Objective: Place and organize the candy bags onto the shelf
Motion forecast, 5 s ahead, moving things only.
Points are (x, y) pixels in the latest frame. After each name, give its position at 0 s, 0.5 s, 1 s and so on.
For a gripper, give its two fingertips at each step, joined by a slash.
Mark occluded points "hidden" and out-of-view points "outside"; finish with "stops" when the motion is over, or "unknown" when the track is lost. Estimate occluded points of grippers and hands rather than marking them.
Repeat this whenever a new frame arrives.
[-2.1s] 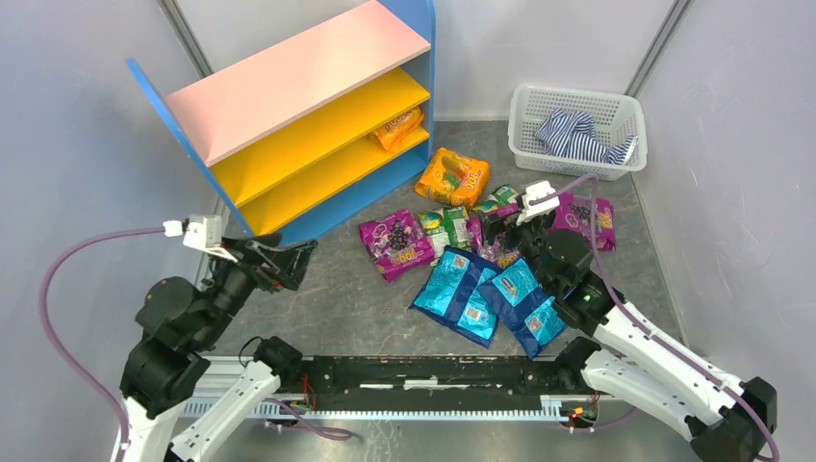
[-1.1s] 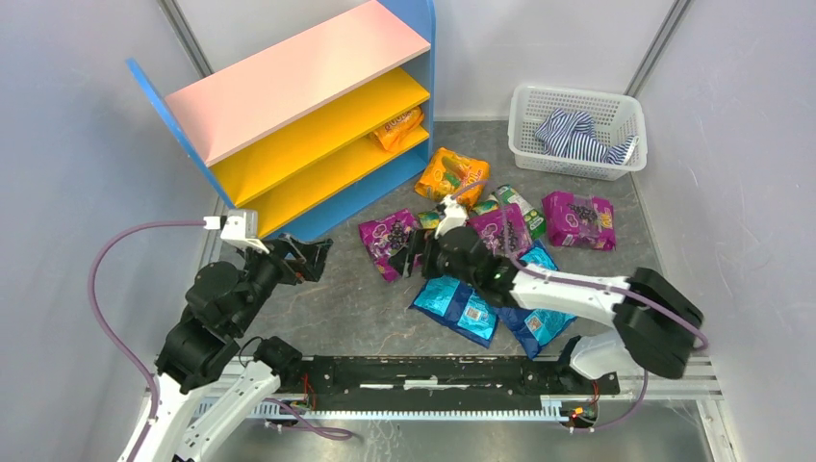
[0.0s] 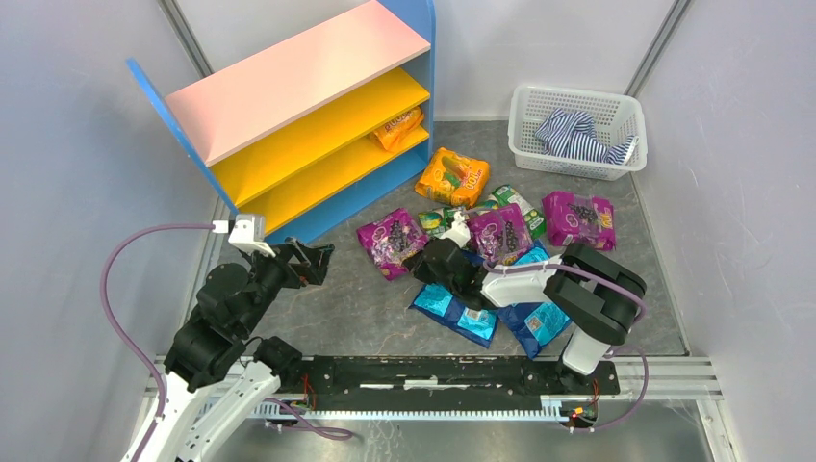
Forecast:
purple candy bag: (394, 243) (381, 252) (375, 258) (378, 255) (380, 254) (379, 256) (376, 264) (373, 267) (388, 249) (400, 202) (391, 135)
robot's left gripper: (296, 244)/(330, 244) (299, 243)/(333, 243) (356, 252)/(385, 256) (377, 278)/(396, 285) (379, 275)/(397, 281) (390, 278)/(390, 278) (388, 277)/(388, 277) (373, 274)/(397, 281) (335, 258)/(369, 266) (316, 254)/(351, 263) (311, 254)/(346, 261)
robot's right gripper: (407, 261)/(407, 261) (389, 267)/(389, 267) (392, 264)/(392, 264) (392, 265)/(392, 265) (394, 268)/(394, 268) (393, 268)/(397, 269) (377, 269)/(397, 276) (372, 272)/(379, 275) (383, 265)/(389, 268) (411, 207)/(416, 211) (394, 127)/(396, 134)

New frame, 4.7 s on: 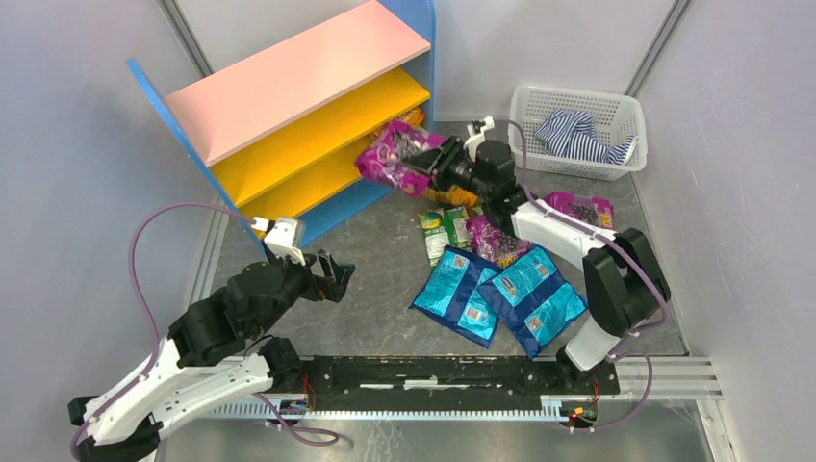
purple candy bag: (398, 157) (384, 114) (376, 105) (375, 103) (376, 102) (378, 96) (382, 90) stops
robot's left gripper: (316, 257)/(352, 265) (310, 254)/(346, 261) (308, 253)/(345, 260) (309, 253)/(346, 260) (309, 253)/(345, 260) (308, 253)/(345, 260) (308, 253)/(344, 260) (307, 253)/(344, 260) (309, 253)/(346, 259) (395, 279)/(425, 291) (422, 293)/(450, 301)
robot's right gripper: (403, 162)/(406, 168) (388, 115)/(389, 123) (375, 99)/(377, 108) (379, 102)/(390, 123) (382, 114)/(387, 124) (374, 103)/(375, 103) (383, 96)/(383, 96) (385, 105)/(402, 118) (426, 184)/(453, 172) (469, 253)/(498, 242) (470, 252)/(499, 236)

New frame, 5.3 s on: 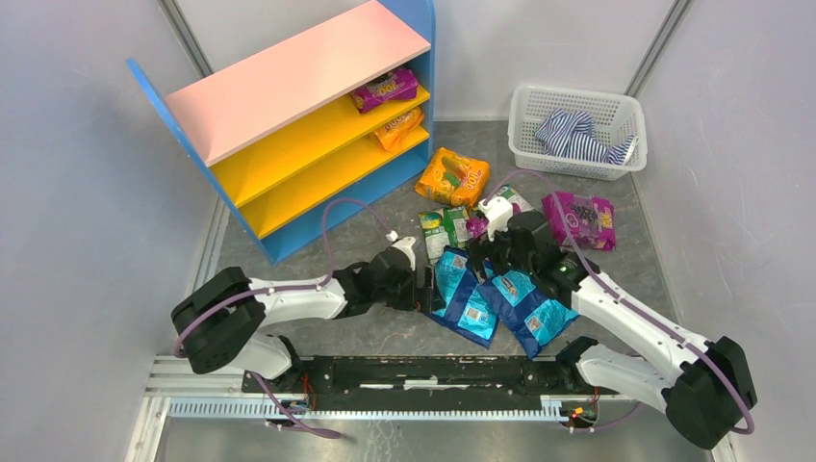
blue candy bag: (459, 296) (460, 298) (455, 304) (447, 303) (444, 292) (442, 290) (442, 288) (444, 288) (441, 285) (434, 281) (429, 281)
robot's left gripper: (415, 301)/(443, 304) (422, 303)/(429, 303) (418, 295)/(418, 295) (405, 291)/(405, 291) (406, 288)/(406, 288) (409, 283)/(409, 283) (390, 282)/(411, 276) (406, 310)/(418, 305) (419, 293)/(419, 293) (417, 292)/(417, 292) (412, 293)/(412, 293)
robot's right gripper: (466, 265)/(492, 246) (462, 276)/(486, 259) (450, 289)/(473, 269) (417, 312)/(439, 282) (418, 330)/(440, 301) (420, 313)/(444, 293) (440, 309)/(449, 302) (437, 308)/(443, 303) (431, 317)/(453, 291) (425, 303)/(440, 280) (424, 296)/(430, 286)

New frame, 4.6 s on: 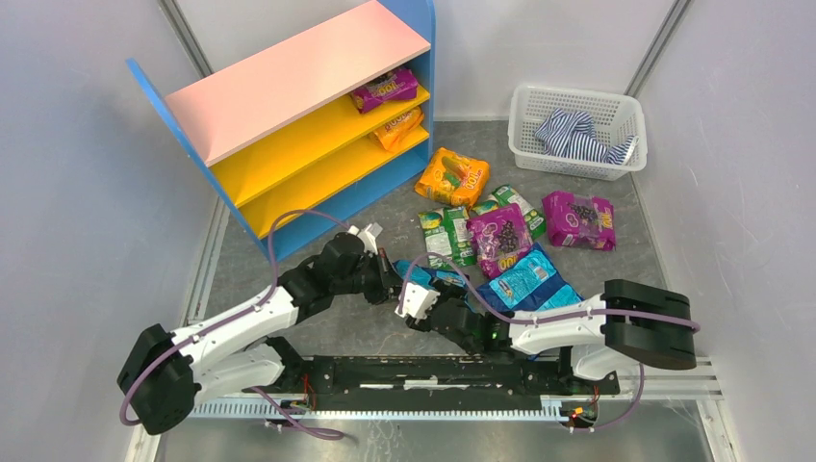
blue candy bag: (432, 282) (427, 281) (422, 275) (408, 220) (387, 205) (383, 187) (383, 184) (385, 185) (386, 179) (388, 175) (391, 174)
robot's left gripper: (415, 293)/(415, 293) (404, 289)/(410, 286) (337, 250)/(361, 246) (311, 254)/(338, 254) (306, 261)/(333, 261) stops
robot's right gripper: (423, 305)/(436, 282) (424, 295)/(428, 288) (424, 278)/(430, 272) (403, 218)/(408, 219) (383, 193)/(385, 198) (379, 170)/(381, 175) (382, 169)/(386, 176) (378, 189)/(386, 196) (372, 175)/(374, 177) (381, 167)/(383, 169) (389, 175)/(400, 185)

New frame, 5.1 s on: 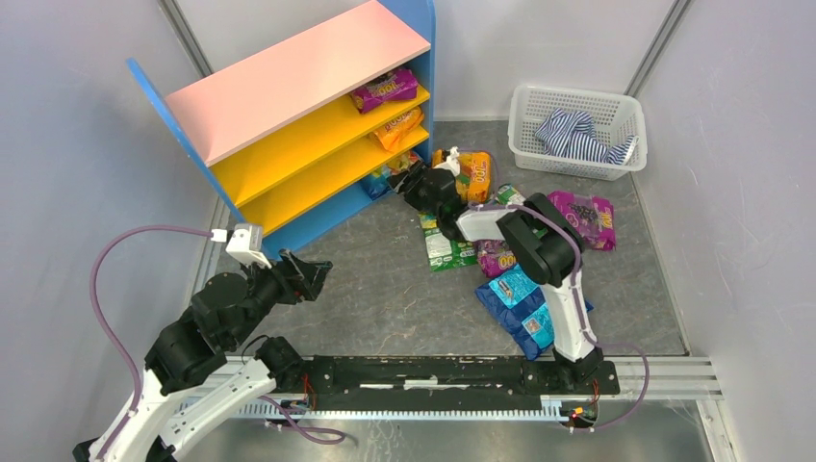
orange candy bag: (459, 176) (458, 177) (458, 177) (457, 176) (449, 178) (441, 184) (420, 190) (381, 189) (344, 169) (343, 163) (347, 158)
robot's left gripper: (301, 262)/(329, 262) (298, 263)/(326, 263) (299, 263)/(328, 262) (300, 261)/(329, 260) (300, 261)/(330, 260) (297, 262)/(326, 261) (292, 262)/(320, 262) (283, 263)/(310, 261) stops
robot's right gripper: (389, 179)/(402, 189) (421, 191)/(448, 187) (471, 162)/(500, 163) (468, 170)/(487, 177) (470, 175)/(471, 175) (467, 183)/(467, 183) (432, 178)/(432, 178) (400, 189)/(400, 189) (356, 156)/(356, 156) (346, 150)/(346, 150) (348, 148)/(348, 148)

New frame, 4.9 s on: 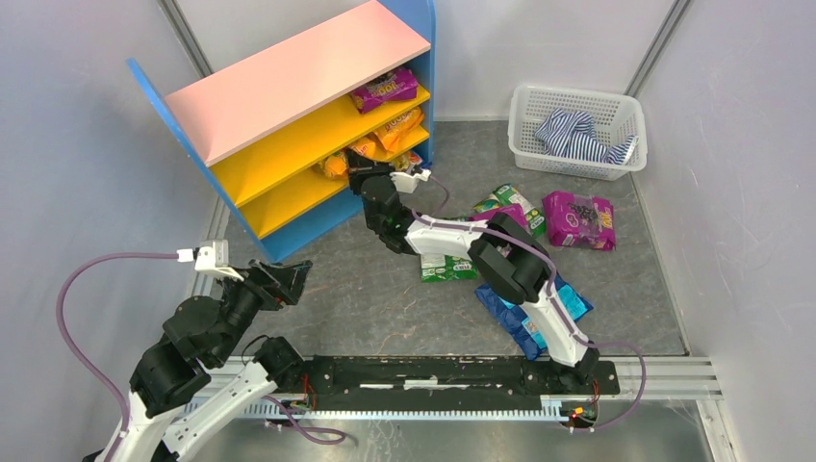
blue candy bag: (532, 304) (532, 304) (532, 304) (532, 304) (532, 304) (532, 304) (532, 303) (528, 302) (492, 302) (405, 315) (409, 301)
robot's left gripper: (281, 263)/(308, 261) (280, 263)/(307, 260) (280, 263)/(307, 260) (279, 263)/(307, 260) (285, 262)/(314, 259) (283, 263)/(311, 260) (281, 264)/(309, 262) (281, 264)/(308, 262) (283, 264)/(310, 261) (299, 262)/(329, 261) (372, 267)/(392, 267)
robot's right gripper: (349, 149)/(349, 149) (346, 144)/(346, 147) (354, 173)/(365, 185) (413, 210)/(444, 203) (463, 277)/(497, 261) (496, 312)/(520, 290) (506, 308)/(529, 289) (506, 299)/(510, 296) (472, 289)/(472, 289) (398, 298)/(398, 298) (402, 275)/(402, 275)

